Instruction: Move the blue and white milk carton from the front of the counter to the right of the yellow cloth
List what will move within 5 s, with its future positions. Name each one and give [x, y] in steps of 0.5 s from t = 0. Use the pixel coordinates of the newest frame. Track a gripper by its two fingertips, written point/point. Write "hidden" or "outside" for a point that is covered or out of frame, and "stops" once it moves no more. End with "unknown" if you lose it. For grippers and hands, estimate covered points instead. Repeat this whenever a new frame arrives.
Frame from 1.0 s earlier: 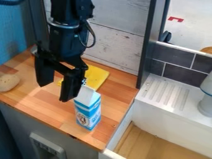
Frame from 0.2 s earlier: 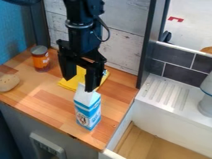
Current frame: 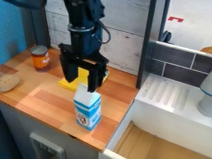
blue and white milk carton: [87, 108] [90, 109] [91, 110] [93, 87] [102, 69] [112, 69] [115, 77] [116, 78] stops
black robot gripper: [72, 81]/[92, 91] [77, 93]/[99, 103] [79, 101]/[99, 110] [79, 78]/[100, 87] [89, 59]/[108, 67] [101, 60]/[118, 67] [105, 68]/[122, 74] [104, 68]/[122, 75] [88, 62]/[107, 70] [47, 62]/[66, 72] [6, 62]/[26, 74]

